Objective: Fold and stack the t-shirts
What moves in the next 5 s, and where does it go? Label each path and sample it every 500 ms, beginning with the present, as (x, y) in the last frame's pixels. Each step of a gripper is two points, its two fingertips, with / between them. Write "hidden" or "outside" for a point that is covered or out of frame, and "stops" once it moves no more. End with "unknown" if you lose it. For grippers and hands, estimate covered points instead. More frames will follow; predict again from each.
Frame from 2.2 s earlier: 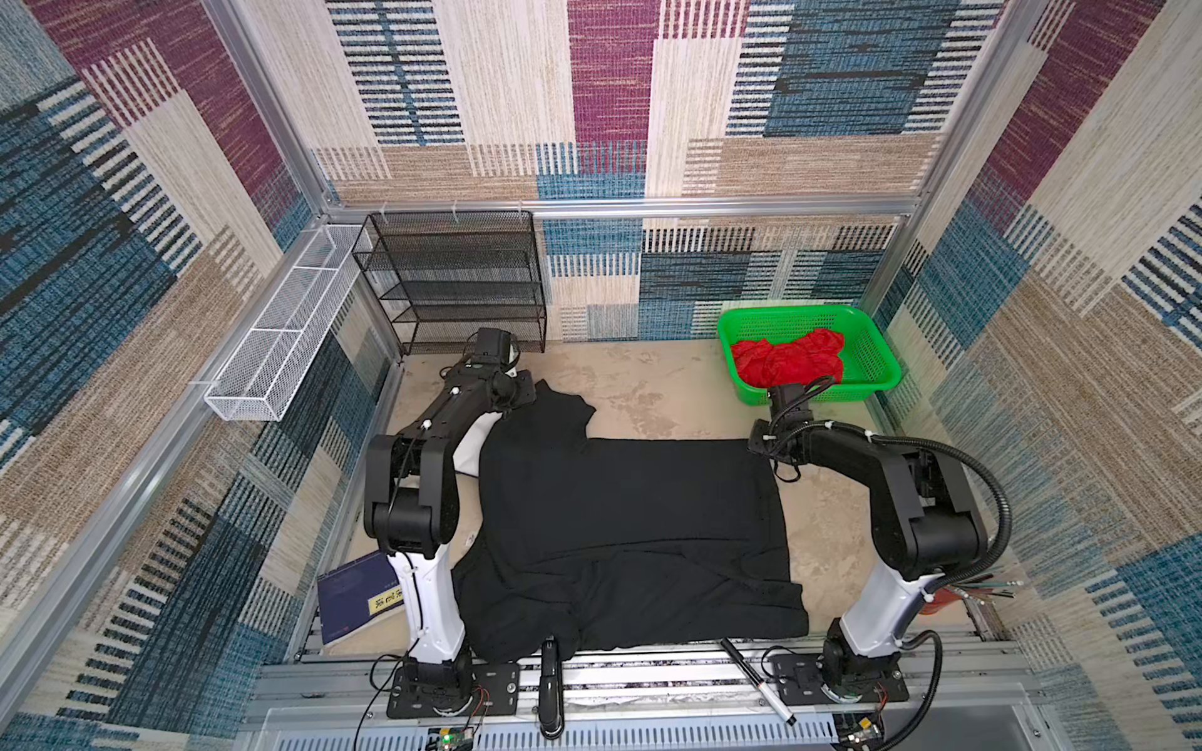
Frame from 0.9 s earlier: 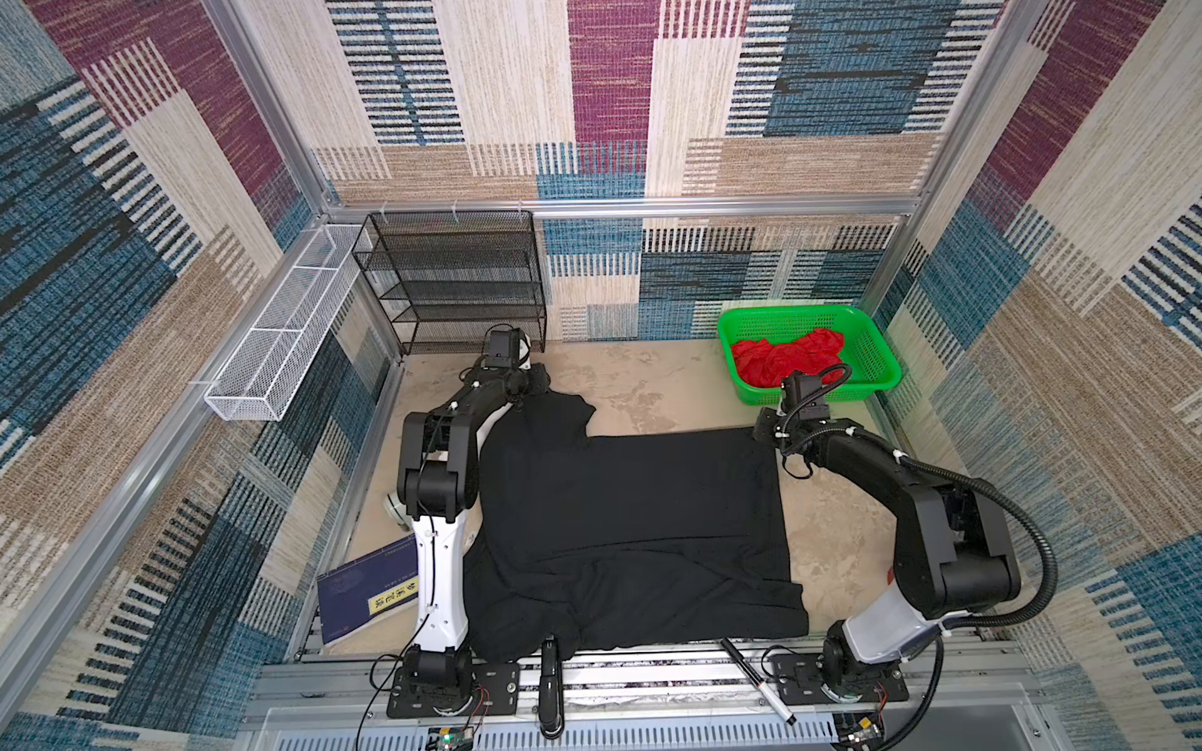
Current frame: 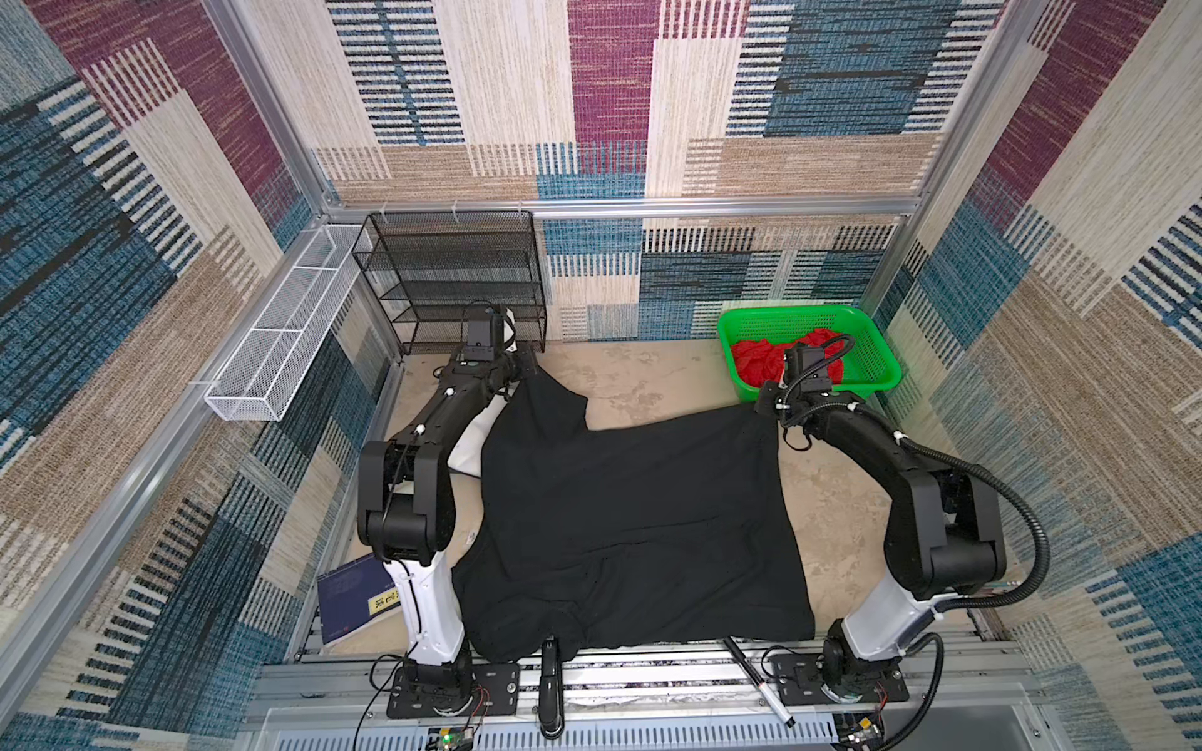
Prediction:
black t-shirt: (625, 526) (642, 490) (642, 501) (644, 525) (646, 538) stops
folded white t-shirt: (511, 428) (511, 428) (511, 428) (511, 428) (511, 428) (511, 428) (511, 428) (511, 428) (511, 428) (506, 426) (479, 413)
folded dark green t-shirt: hidden hidden hidden (520, 434) (520, 434) (520, 434) (520, 434) (520, 434) (520, 434) (516, 431) (488, 418)
left gripper: (532, 357)/(532, 364) (515, 325)/(515, 332) (511, 355)/(511, 362) (502, 427)/(505, 434) (498, 497)/(504, 508) (522, 534)/(527, 552) (577, 504)/(572, 522) (582, 479)/(574, 498) (550, 424)/(544, 441) (530, 403)/(526, 415) (501, 388)/(497, 398)
right gripper: (759, 400)/(761, 407) (781, 377)/(783, 385) (787, 394)/(789, 402) (793, 428)/(795, 436) (802, 456)/(802, 467) (794, 470)/(792, 487) (754, 464)/(752, 481) (741, 458)/(739, 475) (739, 454)/(737, 471) (735, 449)/(734, 466) (732, 445)/(731, 462)

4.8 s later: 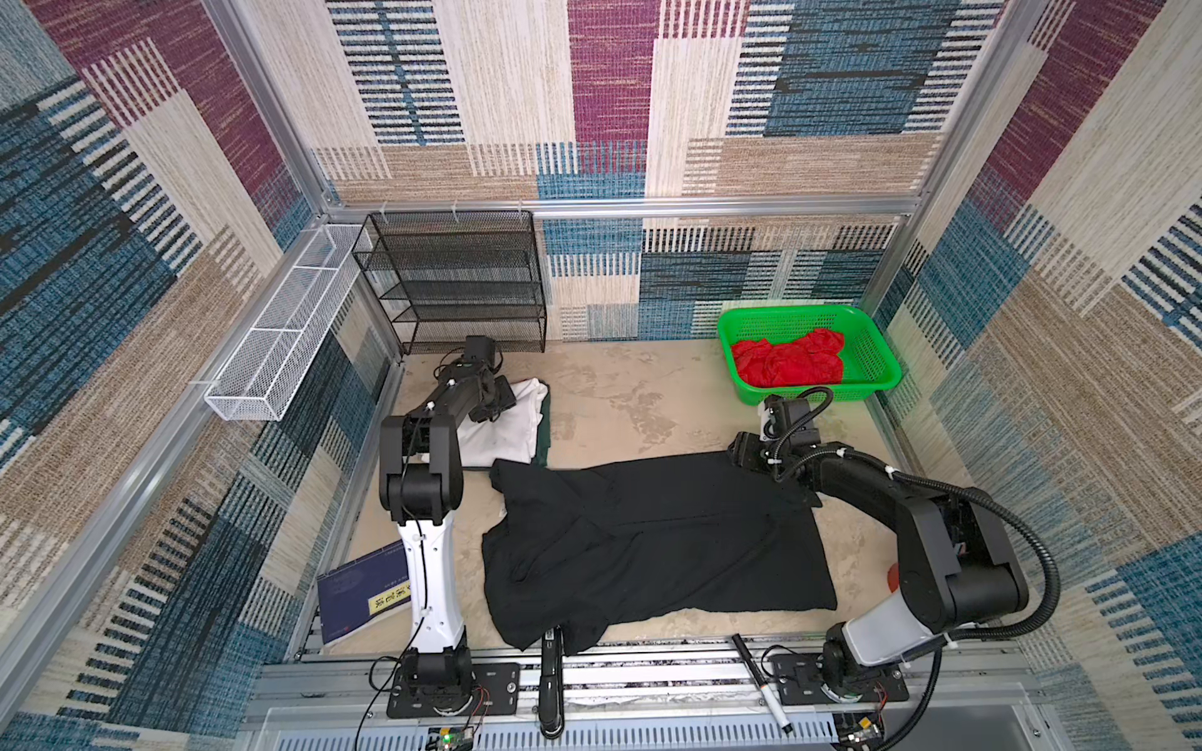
black t-shirt: (648, 541) (648, 541) (648, 541) (648, 541) (647, 540) (644, 536) (643, 500) (640, 483) stops
folded white t-shirt: (490, 419) (465, 406) stops
folded dark green t-shirt: (500, 424) (474, 411) stops
left gripper: (513, 396)/(509, 406) (491, 392)/(486, 402) (509, 439)/(498, 454) (518, 456)/(507, 471) (512, 455)/(506, 465) (511, 442)/(507, 450) (515, 402)/(511, 410) (520, 391)/(515, 402) (538, 483)/(521, 495) (563, 546)/(541, 554) (570, 553)/(552, 560)
right gripper: (732, 445)/(731, 462) (733, 446)/(731, 463) (735, 451)/(735, 468) (751, 448)/(752, 461) (766, 445)/(769, 454) (772, 444)/(776, 451) (779, 426)/(783, 434) (783, 400)/(783, 415) (765, 473)/(762, 489) (748, 513)/(744, 529) (750, 515)/(746, 532)

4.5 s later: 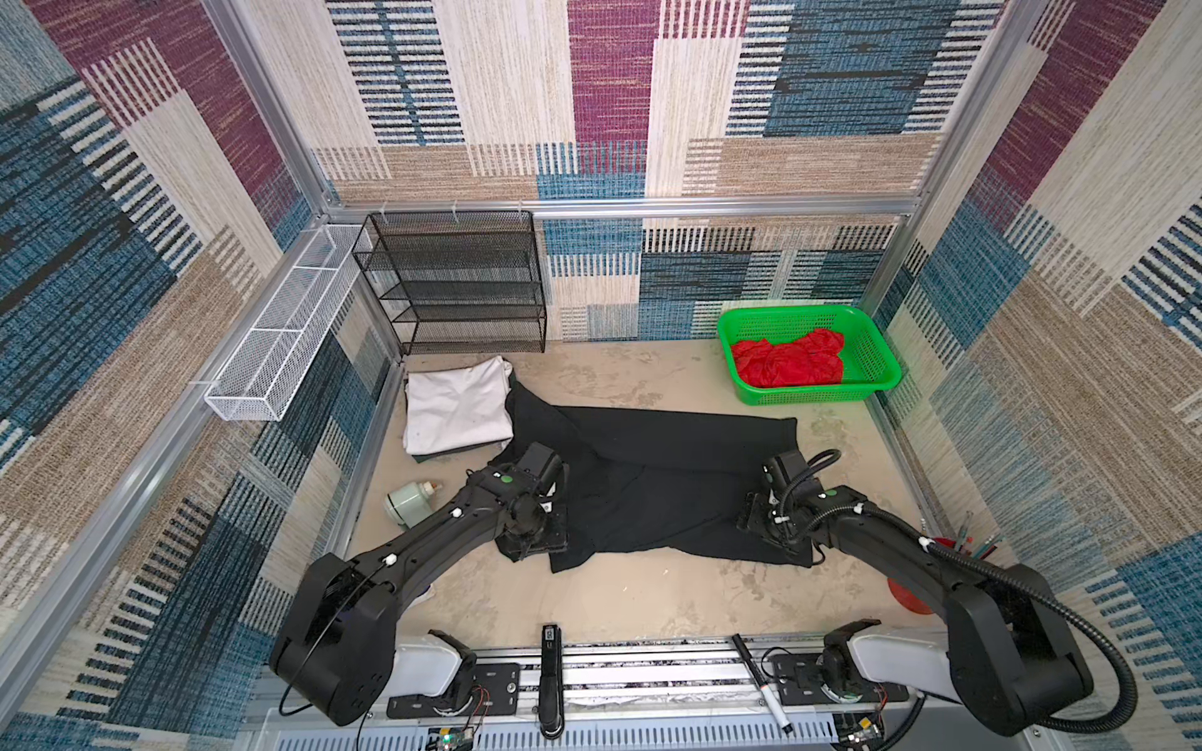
left gripper: (563, 546)/(541, 554) (570, 553)/(552, 560) (576, 560)/(564, 566) (599, 530)/(589, 534) (604, 516)/(586, 520) (568, 561)/(552, 565) (556, 524)/(545, 529) (547, 486)/(530, 496) (539, 516)/(521, 524) (541, 526)/(525, 533) (547, 518)/(537, 524)

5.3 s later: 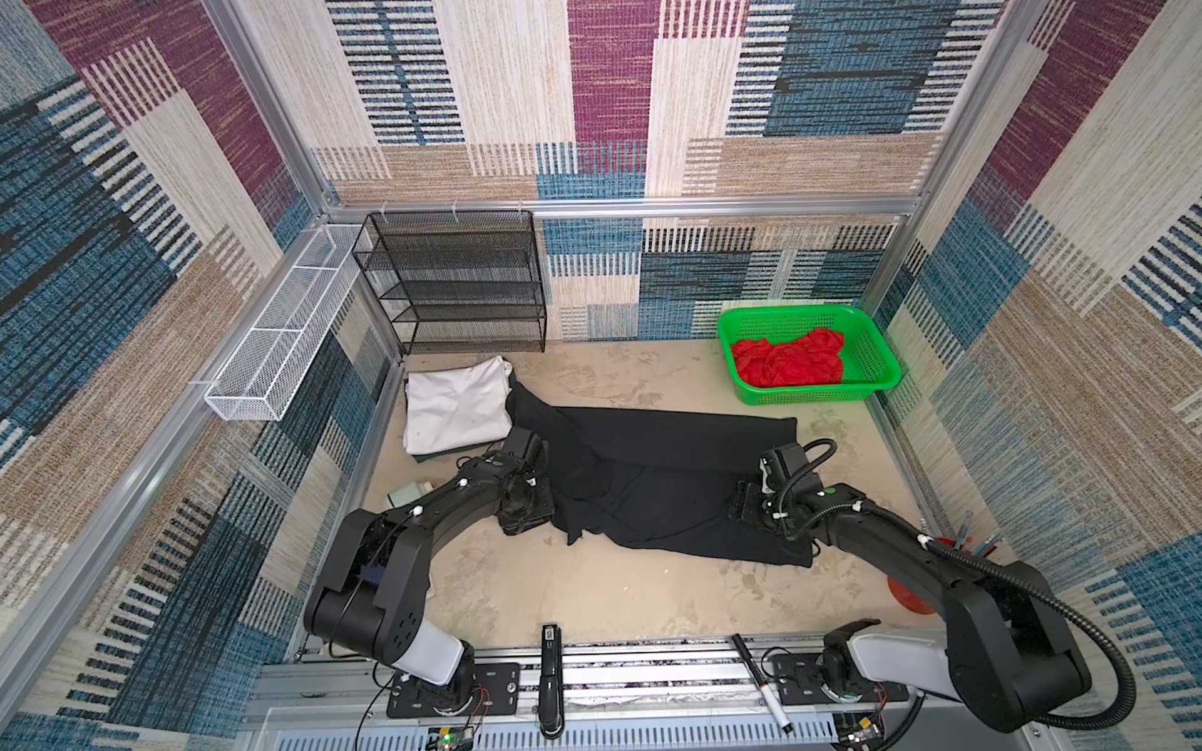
black t-shirt: (642, 477) (631, 485) (627, 490) (625, 495) (624, 500) (625, 506) (629, 505) (644, 488) stops
left gripper: (548, 516)/(539, 522) (520, 563)/(511, 570) (527, 552)/(515, 560) (543, 526)/(528, 535) (553, 499)/(537, 508) (557, 470)/(541, 479) (561, 474)/(552, 479) (569, 476)/(558, 482) (581, 524)/(563, 532) (603, 593)/(588, 599) (611, 583)/(599, 589)
right gripper: (734, 501)/(731, 518) (733, 511)/(731, 523) (738, 517)/(736, 528) (744, 522)/(742, 532) (742, 508)/(739, 519) (727, 464)/(724, 478) (720, 448)/(718, 457) (740, 442)/(737, 453) (755, 476)/(750, 493) (757, 511)/(751, 528) (754, 510)/(748, 527)

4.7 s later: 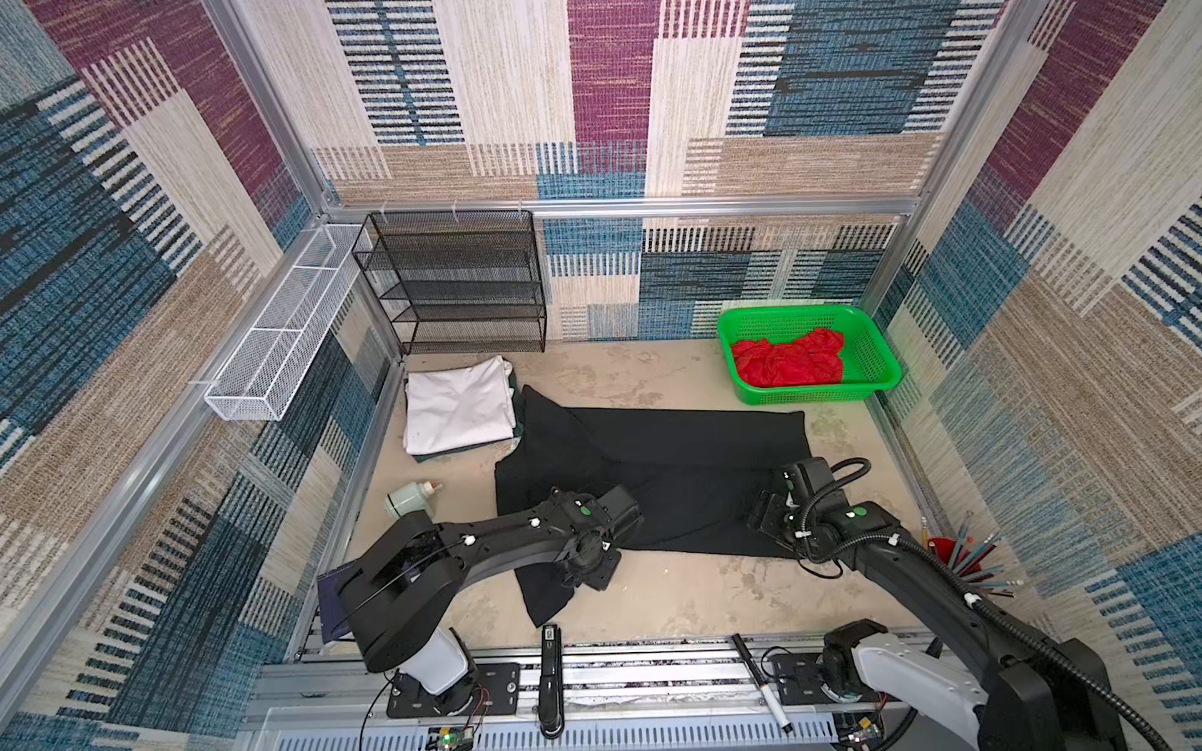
left gripper: (608, 582)/(597, 588) (613, 584)/(601, 590) (617, 585)/(605, 592) (567, 585)/(550, 593) (560, 602)/(542, 609) (554, 606)/(542, 611) (548, 580)/(536, 586) (547, 587)/(530, 595) (541, 579)/(526, 587) (529, 557)/(517, 566) (521, 541)/(512, 550)
right gripper: (755, 511)/(749, 528) (753, 510)/(748, 527) (752, 509)/(746, 526) (751, 509)/(745, 526) (747, 506)/(742, 523) (744, 503)/(738, 520) (742, 498)/(738, 515) (743, 500)/(738, 517) (754, 510)/(751, 527) (775, 529)/(778, 546) (799, 543)/(806, 559)

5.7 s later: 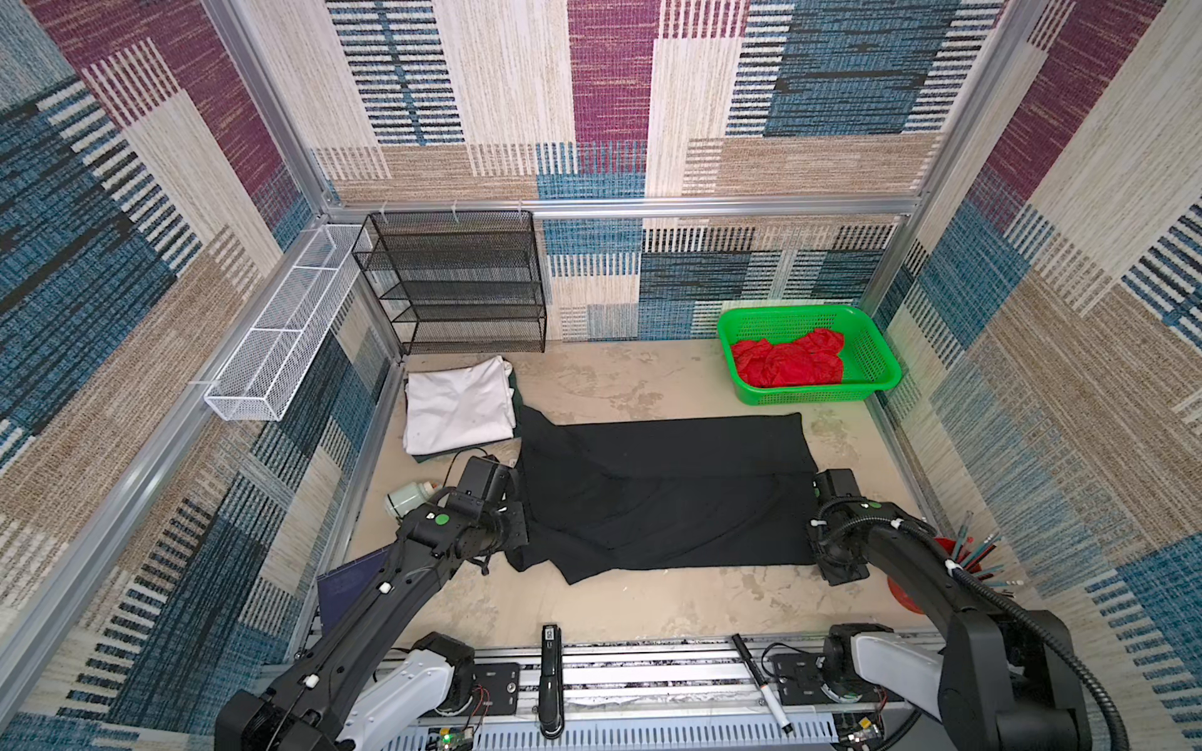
left gripper: (524, 543)/(516, 550) (525, 542)/(518, 549) (519, 552)/(511, 559) (507, 563)/(502, 570) (517, 495)/(513, 504) (524, 440)/(521, 450) (529, 428)/(525, 438) (549, 431)/(542, 440) (583, 475)/(566, 482) (595, 473)/(577, 480) (607, 443)/(588, 449)
right gripper: (813, 543)/(819, 558) (814, 543)/(817, 552) (818, 531)/(822, 539) (827, 531)/(830, 539) (821, 501)/(825, 509) (811, 470)/(814, 478) (797, 454)/(801, 462) (781, 442)/(784, 452) (764, 464)/(760, 479) (758, 471)/(752, 487) (759, 469)/(753, 486)

